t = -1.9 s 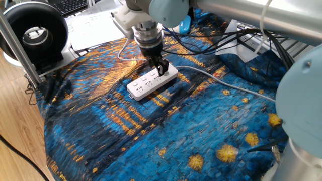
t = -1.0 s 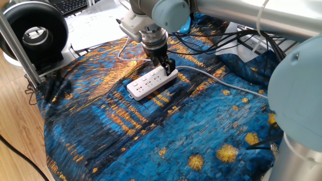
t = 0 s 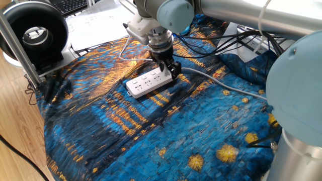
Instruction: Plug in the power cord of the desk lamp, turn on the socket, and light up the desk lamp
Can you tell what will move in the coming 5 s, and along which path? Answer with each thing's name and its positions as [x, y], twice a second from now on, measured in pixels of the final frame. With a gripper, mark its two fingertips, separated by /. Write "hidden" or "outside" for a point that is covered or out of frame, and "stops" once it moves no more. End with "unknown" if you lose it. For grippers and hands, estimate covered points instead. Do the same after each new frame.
gripper: [175, 78]/[164, 71] [173, 77]/[162, 69] [173, 76]/[163, 68] [175, 77]/[165, 69] [176, 80]/[166, 72] [175, 82]/[164, 72] [172, 79]/[161, 70] [166, 82]/[159, 72] [156, 85]/[152, 76] [150, 85]/[148, 78] [146, 80]/[146, 80]

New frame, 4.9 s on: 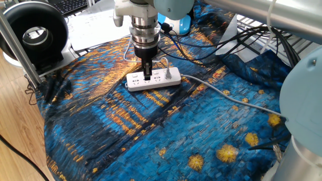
gripper: [147, 80]/[147, 80] [144, 79]/[144, 78] [148, 61]/[148, 61] [156, 49]/[156, 49] [166, 50]/[166, 49] [169, 54]/[169, 53] [170, 56]/[169, 53] [172, 59]/[171, 57] [170, 62]/[170, 61] [167, 66]/[167, 66] [168, 69]/[168, 69]

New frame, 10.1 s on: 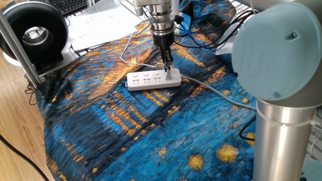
gripper: [167, 72]/[167, 71] [167, 73]/[167, 73] [170, 69]/[170, 68] [170, 71]/[170, 71] [169, 73]/[169, 73] [168, 73]/[168, 73] [169, 73]/[169, 72] [167, 73]/[167, 73] [168, 68]/[168, 68] [168, 62]/[168, 62] [164, 56]/[164, 56]

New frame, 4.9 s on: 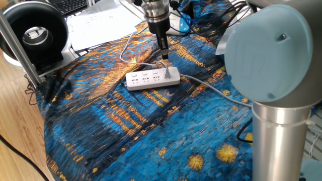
gripper: [165, 59]/[165, 59] [163, 51]/[163, 51] [160, 49]/[160, 48] [156, 49]/[156, 48] [160, 36]/[160, 36] [159, 26]/[159, 26] [163, 22]/[163, 22] [164, 20]/[164, 20] [166, 22]/[166, 22] stops

